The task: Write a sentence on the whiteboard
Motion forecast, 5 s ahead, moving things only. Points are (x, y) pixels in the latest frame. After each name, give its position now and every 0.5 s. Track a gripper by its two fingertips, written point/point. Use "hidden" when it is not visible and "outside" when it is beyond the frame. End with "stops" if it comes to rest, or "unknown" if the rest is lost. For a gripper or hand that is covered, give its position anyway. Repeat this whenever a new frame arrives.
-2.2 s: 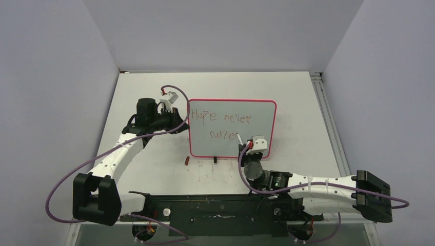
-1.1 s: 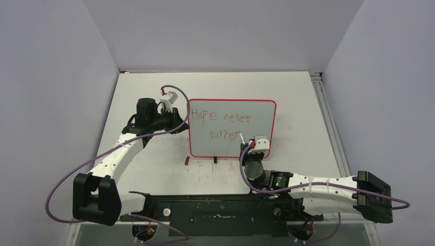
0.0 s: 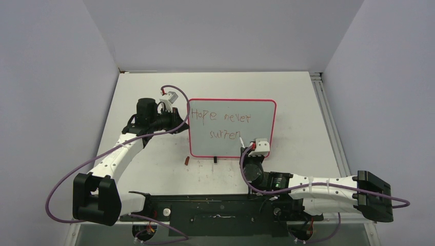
white marker pen: (244, 147) (244, 149) (247, 145) (250, 144) (250, 144) (250, 144) (250, 146) (250, 148) (250, 145) (252, 141) (252, 139)
robot's right gripper: (243, 147)/(247, 147) (243, 149)/(247, 149) (247, 146)/(250, 146) (249, 145)/(253, 145) (251, 145)/(254, 144) (248, 143)/(252, 143) (246, 145)/(250, 145) (247, 148)/(251, 148) (250, 146)/(253, 146) (251, 142)/(254, 141) (252, 139)/(255, 139)

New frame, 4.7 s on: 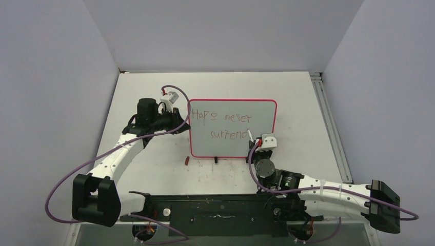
robot's right gripper: (251, 140)/(255, 140) (252, 138)/(255, 138) (251, 138)/(255, 137) (250, 140)/(253, 140) (250, 145)/(254, 145) (252, 147)/(255, 147) (253, 149)/(257, 149) (253, 148)/(256, 147) (258, 140)/(261, 140) (254, 142)/(257, 142) (259, 145)/(262, 144)

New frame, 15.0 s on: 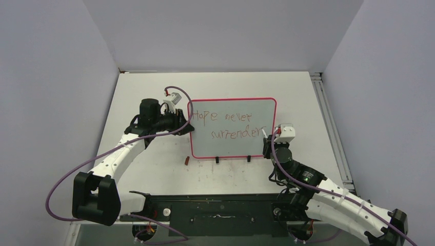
robot's left gripper: (190, 127)/(194, 128) (190, 127)/(194, 128) (190, 127)/(194, 128) (190, 127)/(194, 128) (190, 127)/(194, 128) (190, 127)/(194, 128) (190, 127)/(194, 128) (190, 127)/(194, 128) (190, 127)/(194, 128) (183, 124)/(192, 127) (173, 136)/(184, 137)

